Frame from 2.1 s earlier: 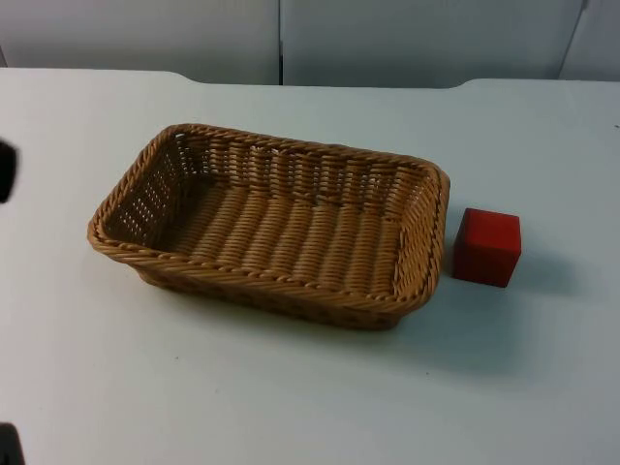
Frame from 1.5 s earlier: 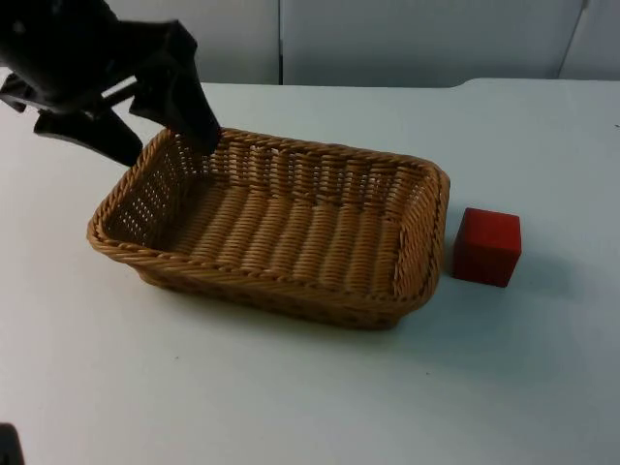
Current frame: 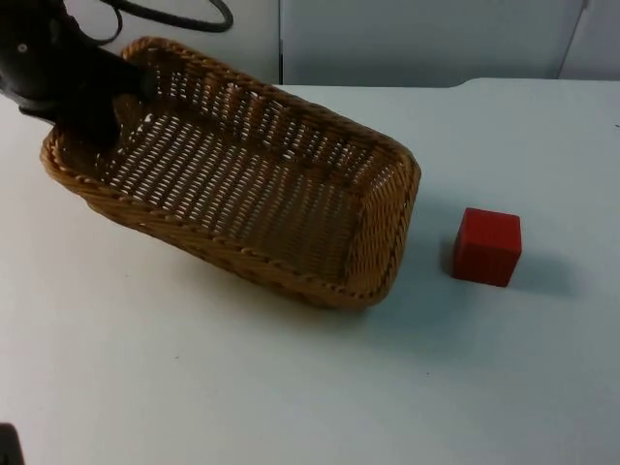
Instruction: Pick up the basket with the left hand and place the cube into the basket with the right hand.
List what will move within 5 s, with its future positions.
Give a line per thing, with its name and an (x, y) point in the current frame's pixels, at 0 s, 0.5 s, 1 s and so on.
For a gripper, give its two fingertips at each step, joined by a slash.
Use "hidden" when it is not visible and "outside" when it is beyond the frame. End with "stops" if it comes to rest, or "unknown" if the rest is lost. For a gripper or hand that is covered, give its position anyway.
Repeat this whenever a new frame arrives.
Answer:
brown wicker basket: (237, 176) (258, 133) (259, 117) (265, 109) (275, 105) (274, 102) (270, 99) (268, 98) (268, 97) (260, 91) (259, 89)
robot's left gripper: (156, 168)/(168, 169) (179, 144)/(189, 142) (163, 133)/(173, 129) (167, 130)/(177, 126) (179, 123)/(189, 119) (179, 123)/(189, 119) (176, 119)/(186, 115) (173, 115)/(183, 111) (173, 115)/(183, 111) (166, 106)/(176, 102) (166, 105)/(176, 102)
robot's right gripper: outside outside outside outside outside outside outside (610, 221)/outside (552, 237)/outside (514, 230)/(590, 254) (502, 230)/(570, 252)

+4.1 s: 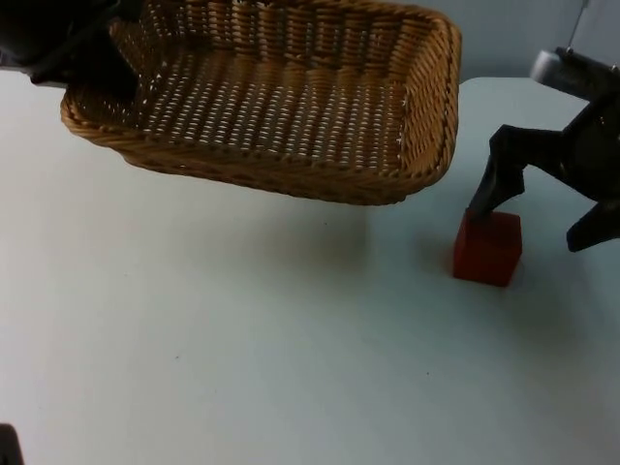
brown wicker basket: (267, 97) (259, 89) (259, 89) (259, 89) (259, 89) (256, 90) (253, 92) (249, 93) (249, 93) (271, 88) (347, 195)
red cube: (487, 247) (487, 247) (487, 247) (514, 193) hidden hidden hidden (289, 123) (289, 123) (310, 118) (374, 229)
robot's left gripper: (173, 114)/(182, 110) (166, 106)/(176, 102) (166, 105)/(176, 102) (166, 105)/(175, 101) (166, 105)/(175, 101) (165, 105)/(175, 102) (164, 107)/(174, 103) (159, 101)/(169, 98) (159, 100)/(168, 97) (165, 96)/(174, 92) (274, 191)/(283, 189)
robot's right gripper: (543, 242)/outside (503, 227)/(579, 250) (502, 233)/(570, 256) (513, 266)/(556, 281) (574, 50)/(617, 70) (400, 22)/(444, 38) outside/(417, 7) outside outside outside outside

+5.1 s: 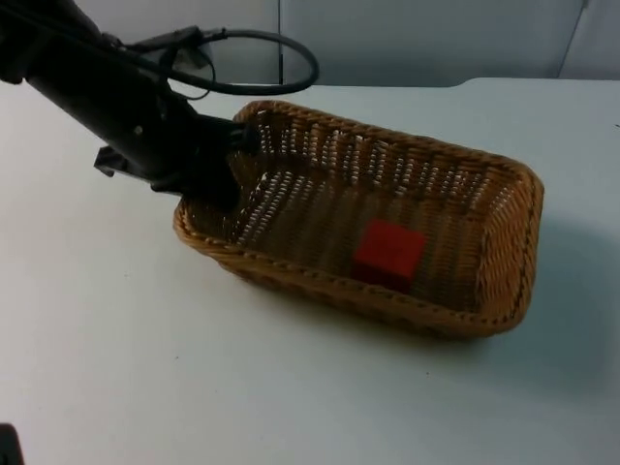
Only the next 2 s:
brown wicker basket: (364, 222) (345, 225) stops
red cube: (388, 257) (368, 248) stops
robot's left gripper: (274, 213)/(283, 211) (234, 198)/(283, 192) outside outside outside

